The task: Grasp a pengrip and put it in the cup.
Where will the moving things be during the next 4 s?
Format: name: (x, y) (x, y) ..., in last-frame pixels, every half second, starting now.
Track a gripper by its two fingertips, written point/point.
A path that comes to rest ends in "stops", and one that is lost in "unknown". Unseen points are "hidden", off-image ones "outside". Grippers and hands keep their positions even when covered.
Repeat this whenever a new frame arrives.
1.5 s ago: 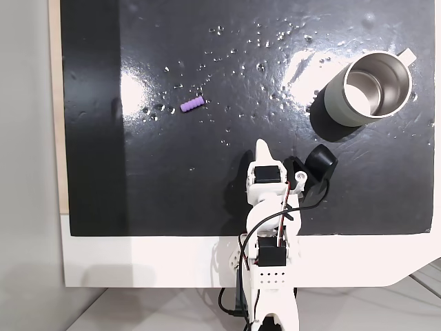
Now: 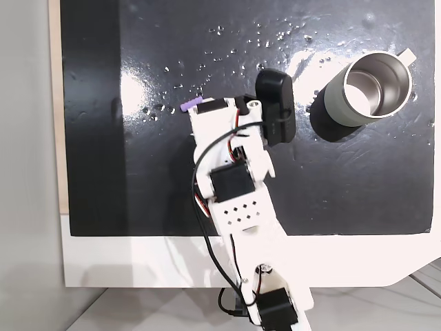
purple pen grip: (192, 104) hidden hidden hidden hidden hidden hidden hidden (382, 76)
gripper: (207, 106)/(207, 106) (201, 100)/(198, 85) (197, 104)/(193, 90) (195, 113)/(191, 100) (196, 116)/(195, 115) (217, 106)/(216, 105) (323, 108)/(323, 107) (392, 96)/(392, 95) (400, 82)/(401, 79)

